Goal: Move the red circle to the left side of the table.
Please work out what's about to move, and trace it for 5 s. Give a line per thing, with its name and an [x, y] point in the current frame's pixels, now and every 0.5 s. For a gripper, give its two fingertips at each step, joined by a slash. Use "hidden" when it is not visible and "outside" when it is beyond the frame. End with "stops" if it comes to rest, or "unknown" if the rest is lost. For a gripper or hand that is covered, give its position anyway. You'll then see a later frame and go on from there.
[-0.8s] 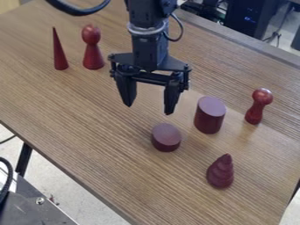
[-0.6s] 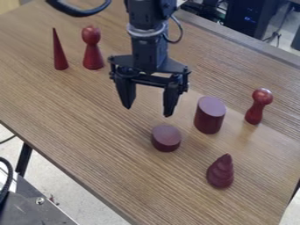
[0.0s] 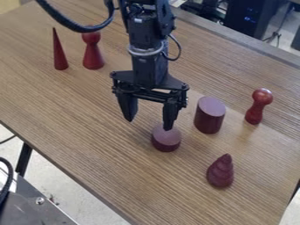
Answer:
flat red wooden disc: [166, 138] [166, 138] [166, 138] [165, 137] [150, 115] [110, 81] [90, 74] [81, 82] [79, 93] stops
black robot gripper: [130, 121]/[167, 130] [142, 135]/[181, 145] [144, 141]/[181, 152] [145, 144]/[178, 152] [130, 124]/[165, 130] [94, 92]/[126, 92] [75, 85]/[106, 81] [67, 92]/[98, 86] [66, 104]/[97, 97] [67, 97]/[104, 88] [81, 94]/[120, 90]

